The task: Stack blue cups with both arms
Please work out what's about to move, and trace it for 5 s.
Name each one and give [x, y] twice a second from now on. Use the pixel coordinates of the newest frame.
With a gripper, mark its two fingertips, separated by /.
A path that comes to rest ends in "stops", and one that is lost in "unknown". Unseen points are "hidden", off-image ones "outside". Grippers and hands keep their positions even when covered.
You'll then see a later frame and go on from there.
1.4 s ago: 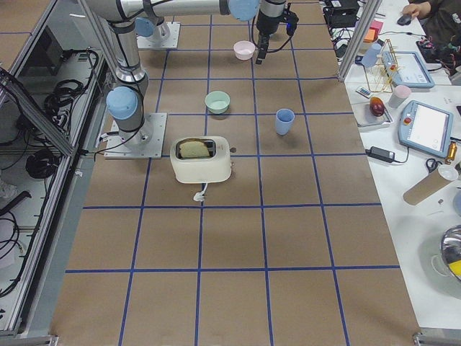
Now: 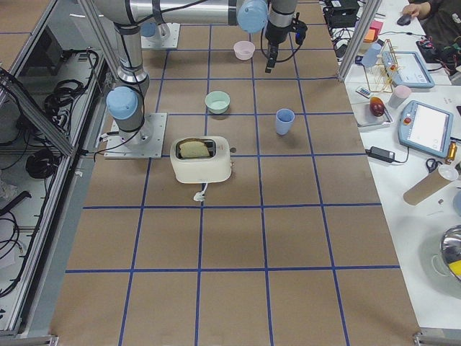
blue cup: [285, 122] [284, 122] [284, 122] [283, 123] [282, 123] [280, 123] [289, 113] [299, 101] [295, 80] [289, 59] [281, 50]
blue cup: hidden hidden hidden [272, 24] [284, 24] [279, 52] [278, 63] [278, 70] stops
right gripper: [268, 72]/[269, 63] [276, 92]/[276, 83] [283, 112]/[284, 103] [289, 130]/[289, 120] [282, 133]/[284, 122] [281, 128]/[282, 124] [290, 117]/[291, 114] [300, 105]/[301, 102] [296, 84]/[296, 80] [290, 63]/[291, 59] [282, 54]/[282, 50]
left gripper: outside outside outside [272, 28]/[272, 24] [284, 28]/[284, 24] [278, 54]/[279, 51] [277, 55]/[278, 50] [277, 46]/[277, 39] outside outside outside

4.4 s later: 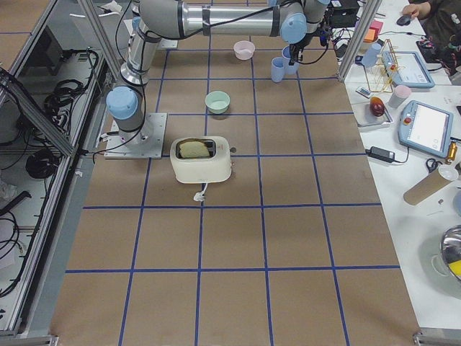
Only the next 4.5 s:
blue cup: [290, 61] [282, 51] [278, 50] [278, 54] [279, 57] [279, 61] stops
right gripper: [291, 64]/[292, 61] [283, 55]/[284, 51] [279, 53]/[279, 49] [278, 56]/[279, 52] [279, 58]/[280, 53] [281, 61]/[281, 54] [278, 62]/[279, 54] [274, 62]/[275, 54] [270, 63]/[271, 54] [263, 65]/[265, 57]

